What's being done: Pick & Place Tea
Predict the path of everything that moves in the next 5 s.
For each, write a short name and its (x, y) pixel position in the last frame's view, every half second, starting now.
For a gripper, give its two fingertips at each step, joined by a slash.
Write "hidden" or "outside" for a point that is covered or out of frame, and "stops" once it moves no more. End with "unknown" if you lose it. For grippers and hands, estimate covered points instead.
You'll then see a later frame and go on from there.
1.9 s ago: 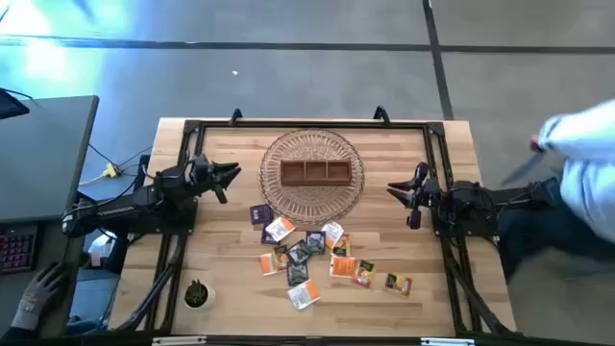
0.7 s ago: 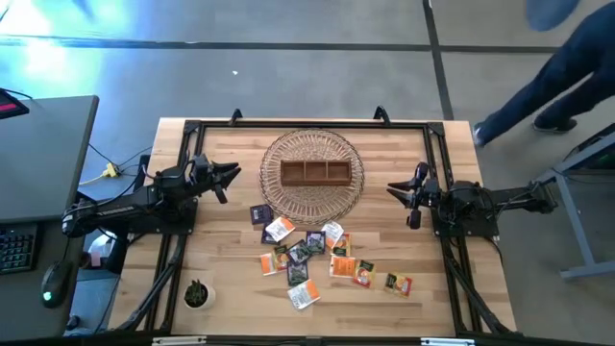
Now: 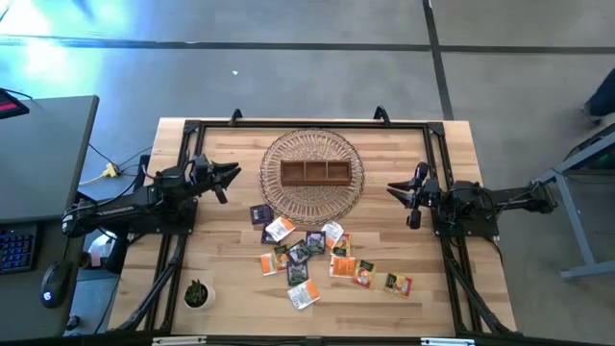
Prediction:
robot's right gripper: (388, 189)/(388, 185) (388, 189)/(388, 185) (388, 189)/(388, 185) (388, 189)/(388, 185) (388, 189)/(388, 185) (388, 189)/(388, 185) (387, 189)/(389, 185) (392, 179)/(393, 175) (397, 170)/(398, 167) (395, 179)/(395, 178) (381, 202)/(381, 194)

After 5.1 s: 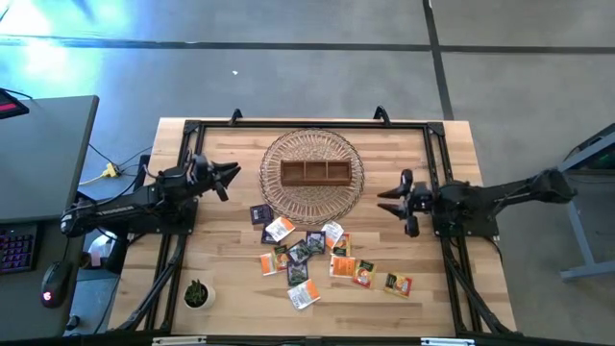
yellow tea packet: (364, 274) (364, 274) (364, 272) (364, 270) (362, 268) (361, 261) (355, 242) (334, 186) (314, 160) (314, 166) (315, 166)
robot's left gripper: (239, 165)/(241, 169) (242, 168)/(244, 172) (245, 175)/(246, 179) (246, 177)/(247, 181) (246, 180)/(247, 184) (245, 179)/(247, 182) (246, 177)/(246, 180) stops
robot's right gripper: (377, 204)/(377, 196) (358, 253)/(357, 246) (358, 262)/(357, 254) (364, 260)/(363, 252) (365, 259)/(365, 252) (363, 253)/(363, 253) (357, 230)/(357, 230) (338, 179)/(338, 179) (315, 153)/(315, 153) (318, 156)/(318, 156) (316, 160)/(315, 156)

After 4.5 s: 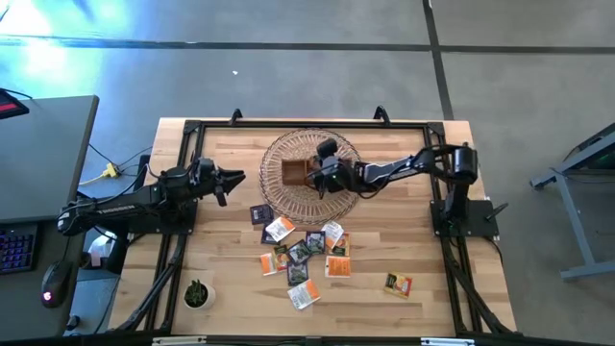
yellow tea packet: (398, 284) (398, 284) (398, 284) (398, 284) (398, 284) hidden hidden hidden (386, 283) (366, 228) (342, 185)
robot's right gripper: (318, 156)/(318, 156) (316, 160)/(315, 156) (318, 157)/(317, 152) (351, 207)/(351, 200) (396, 267)/(395, 260) (397, 279)/(394, 272) (396, 284)/(390, 276) (396, 279)/(389, 272) (387, 279)/(383, 276) (352, 222)/(352, 222) (328, 162)/(328, 162)

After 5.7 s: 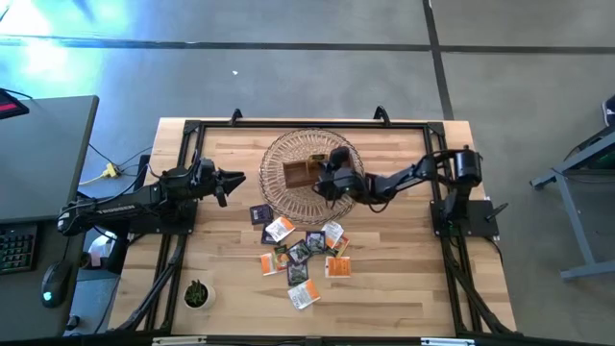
robot's left gripper: (244, 174)/(246, 178) (244, 174)/(246, 178) (244, 175)/(246, 178) (246, 179)/(247, 183) (249, 190)/(247, 195) (277, 218)/(277, 224) (281, 243)/(284, 247) (275, 243)/(278, 248) stops
robot's right gripper: (320, 163)/(320, 159) (319, 153)/(320, 148) (325, 182)/(324, 177) (342, 237)/(340, 230) (347, 265)/(343, 258) (340, 256)/(336, 249) (338, 256)/(335, 249) (317, 262)/(314, 255) (296, 268)/(294, 261) (291, 254)/(291, 253) (290, 256)/(290, 256)

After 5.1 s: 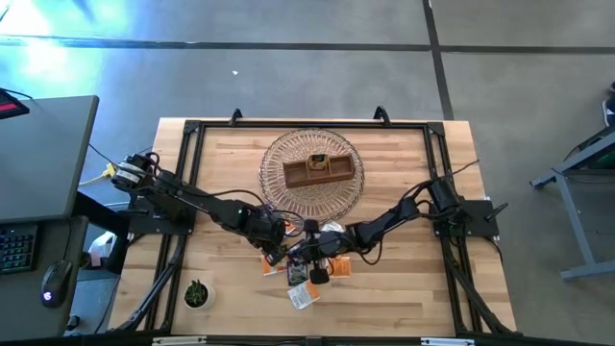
yellow tea packet: (282, 258) (284, 259) (288, 259) (288, 259) (288, 259) (290, 255) (301, 219) (315, 180) (321, 173) stops
dark purple tea packet: (299, 253) (300, 249) (302, 243) stops
robot's left gripper: (274, 246)/(278, 250) (274, 250)/(277, 254) (280, 253)/(282, 258) (280, 253)/(283, 258) (281, 255)/(283, 257) (280, 251)/(280, 251) (293, 210)/(293, 210) (308, 165)/(308, 165) (315, 157)/(315, 157) (315, 158)/(315, 161) (309, 163)/(312, 171)
robot's right gripper: (290, 257)/(290, 257) (292, 259)/(292, 259) (296, 263)/(296, 263) (298, 265)/(298, 265) (298, 264)/(298, 264) (302, 260)/(302, 260) (333, 226)/(333, 226) (344, 226)/(344, 226) (349, 224)/(349, 223) (349, 223)/(349, 223) (345, 218)/(345, 217)

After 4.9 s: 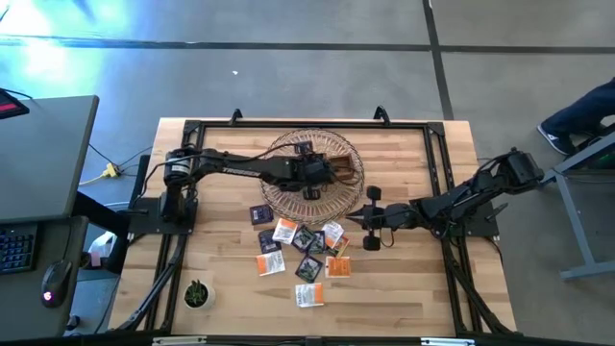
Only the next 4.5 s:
orange tea packet: (337, 266) (337, 266) (337, 266) (337, 258) (337, 253) (342, 254) (343, 256) (340, 257) (338, 262) (337, 263)
robot's left gripper: (314, 161)/(316, 170) (292, 170)/(296, 179) (281, 195)/(286, 202) (280, 203)/(285, 211) stops
robot's right gripper: (345, 218)/(345, 216) (344, 231)/(344, 227) (334, 260)/(332, 250) (338, 251)/(336, 241) (341, 243)/(341, 238) (338, 246)/(338, 243) (347, 247)/(347, 238) (345, 250)/(344, 241) (343, 247)/(341, 238) (342, 245)/(342, 242)

